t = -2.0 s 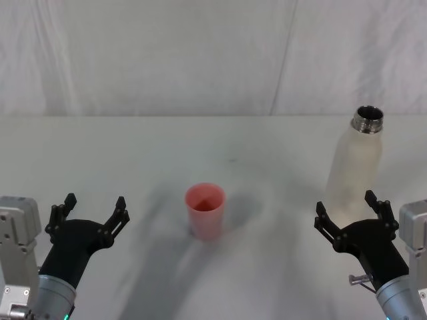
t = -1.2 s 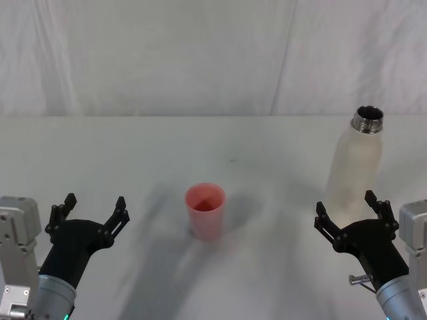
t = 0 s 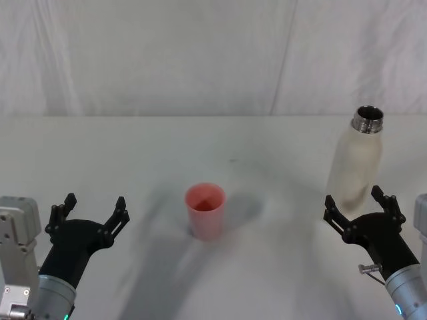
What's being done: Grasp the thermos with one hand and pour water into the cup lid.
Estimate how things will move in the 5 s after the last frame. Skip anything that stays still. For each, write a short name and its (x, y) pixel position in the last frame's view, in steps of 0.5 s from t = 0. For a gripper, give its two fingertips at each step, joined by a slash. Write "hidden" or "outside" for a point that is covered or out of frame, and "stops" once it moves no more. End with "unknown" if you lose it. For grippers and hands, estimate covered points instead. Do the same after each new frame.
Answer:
cream thermos bottle: (354, 168) (354, 168) (354, 168) (353, 167) (354, 168) (356, 168) (356, 168) (354, 161) (351, 147) (343, 137) (335, 127)
robot's right gripper: (329, 197)/(373, 189) (335, 190)/(378, 184) (333, 182)/(376, 176) (331, 175)/(373, 169) (331, 169)/(372, 163) (331, 169)/(372, 163) (332, 169)/(371, 163) (330, 164)/(370, 155) (326, 154)/(367, 138) (319, 149)/(359, 126) (311, 138)/(349, 111)

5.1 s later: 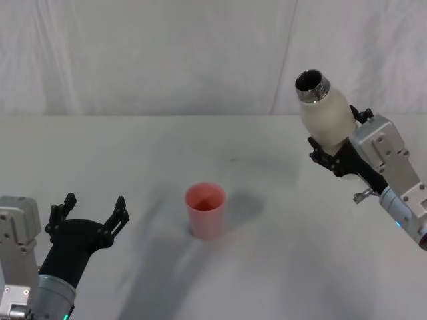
cream thermos bottle: (334, 125) (319, 135) (304, 145) (290, 155) (284, 158) (280, 161) (274, 165) (272, 169) (274, 167) (275, 163) (275, 160)
robot's right gripper: (309, 138)/(347, 111) (298, 146)/(331, 115) (285, 162)/(311, 127) (275, 172)/(294, 136) (271, 174)/(286, 138) (268, 176)/(280, 140) (262, 181)/(272, 145) (261, 184)/(269, 149) (264, 182)/(270, 148) (266, 178)/(271, 144) (267, 174)/(271, 140)

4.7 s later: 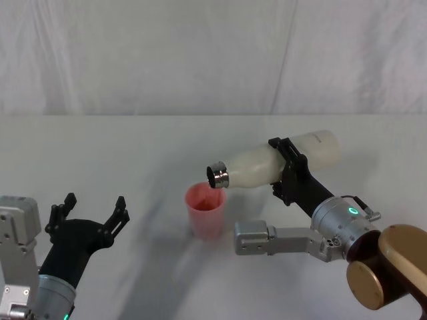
cream thermos bottle: (275, 162) (275, 159) (276, 156) (276, 153) (276, 152) (277, 151) (277, 150) (276, 150) (276, 154) (277, 156) (292, 147)
robot's right gripper: (266, 176)/(271, 143) (267, 173)/(272, 139) (267, 170)/(271, 136) (266, 168)/(270, 134) (267, 167)/(271, 133) (267, 165)/(271, 131) (268, 165)/(272, 131) (267, 165)/(271, 131) (264, 171)/(269, 137) (265, 171)/(276, 136) (275, 161)/(297, 126)

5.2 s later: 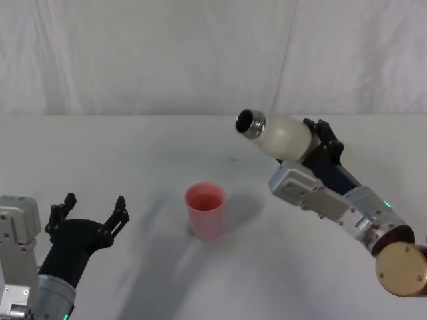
cream thermos bottle: (298, 144) (318, 134) (334, 131) (352, 137) (363, 144) (368, 151) (374, 159) (367, 161) (362, 161) (358, 161) (354, 162)
robot's right gripper: (279, 156)/(306, 123) (293, 145)/(330, 119) (310, 140)/(352, 121) (329, 143)/(372, 129) (345, 149)/(387, 140) (353, 156)/(395, 150) (352, 159)/(393, 154) (343, 162)/(383, 156) (338, 163)/(378, 157) (334, 162)/(374, 156) (330, 163)/(370, 157)

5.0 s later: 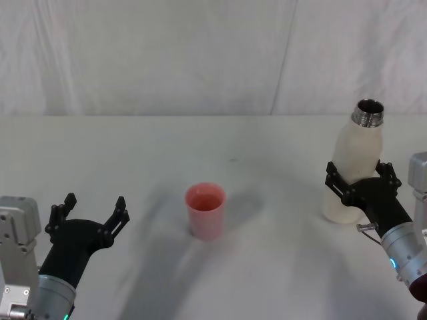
robot's right gripper: (330, 163)/(370, 157) (329, 164)/(369, 159) (330, 164)/(369, 159) (330, 165)/(369, 159) (330, 165)/(369, 159) (329, 165)/(370, 159) (328, 165)/(369, 159) (330, 167)/(372, 160) (334, 169)/(376, 162) (339, 172)/(383, 166) (338, 181)/(382, 173)

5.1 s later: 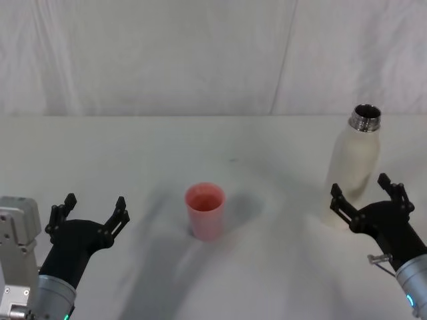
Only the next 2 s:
robot's right gripper: (335, 185)/(379, 177) (317, 206)/(360, 196) (306, 216)/(349, 205) stops

